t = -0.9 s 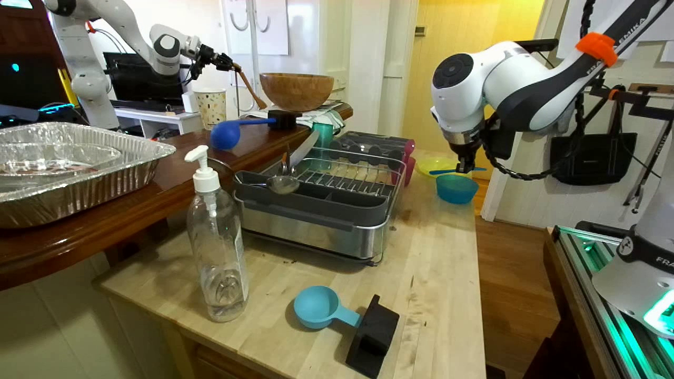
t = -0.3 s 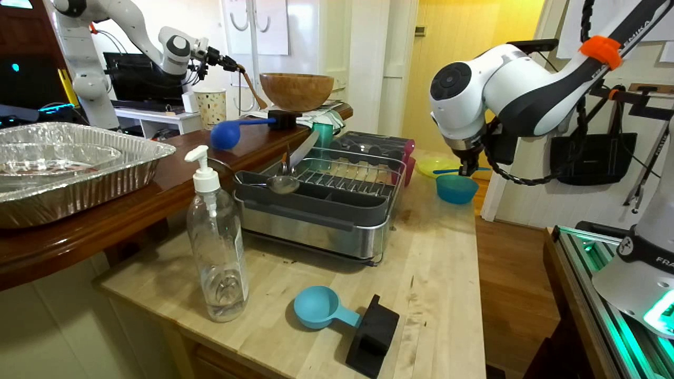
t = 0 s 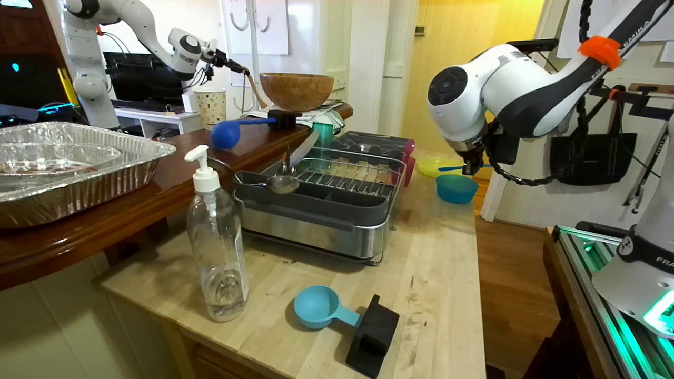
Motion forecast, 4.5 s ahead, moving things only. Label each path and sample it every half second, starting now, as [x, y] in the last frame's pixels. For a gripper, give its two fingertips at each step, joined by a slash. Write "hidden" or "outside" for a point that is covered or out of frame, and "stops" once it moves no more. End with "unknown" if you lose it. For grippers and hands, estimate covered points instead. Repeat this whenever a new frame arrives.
blue plastic spoon: [465, 167] [469, 168] [468, 174] [466, 180] stops
gripper: [478, 164]/[478, 164] [482, 163]/[482, 164] [480, 164]/[479, 170] [474, 153]/[471, 176] [465, 142]/[459, 172] [448, 142]/[438, 168] [437, 143]/[422, 163] [441, 138]/[424, 152] [448, 125]/[429, 137] [449, 122]/[430, 134]

